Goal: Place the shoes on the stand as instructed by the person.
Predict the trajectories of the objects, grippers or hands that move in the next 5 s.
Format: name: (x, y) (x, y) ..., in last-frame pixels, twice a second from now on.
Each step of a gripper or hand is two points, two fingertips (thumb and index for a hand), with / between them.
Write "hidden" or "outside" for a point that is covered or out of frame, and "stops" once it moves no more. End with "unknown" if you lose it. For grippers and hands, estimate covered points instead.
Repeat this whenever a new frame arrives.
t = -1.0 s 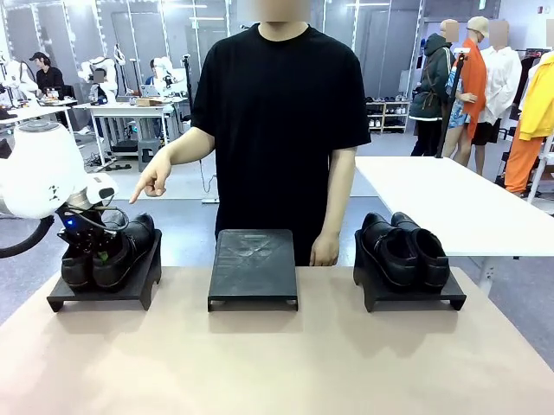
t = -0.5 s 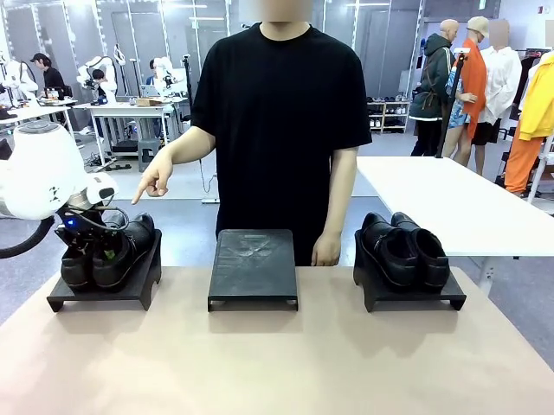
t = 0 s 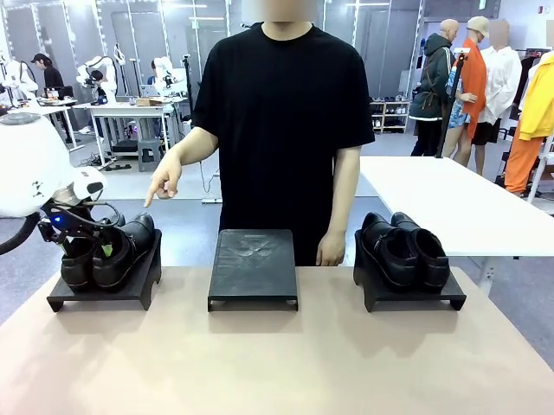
human hand on the left: (171, 196)/(145, 207) (199, 226)/(185, 234) (220, 250)/(216, 256) (224, 250)/(219, 256) (224, 250)/(219, 257) (221, 252)/(216, 259) (219, 253)/(214, 260) (219, 253)/(214, 260) (220, 252)/(216, 259) (224, 250)/(219, 257) (228, 248)/(224, 255)
human hand on the right: (318, 265)/(324, 269) (321, 264)/(327, 268) (324, 263)/(330, 267) (325, 261)/(330, 267) (324, 261)/(328, 266) (323, 262)/(327, 267) (321, 263)/(325, 267) (321, 263)/(325, 268) (322, 264)/(327, 268) (324, 264)/(330, 268) (330, 263)/(335, 267)
robot's left gripper: (108, 253)/(71, 251) (108, 256)/(72, 254) (109, 254)/(72, 252) (109, 254)/(72, 252) (89, 228)/(52, 234) outside outside outside outside stops

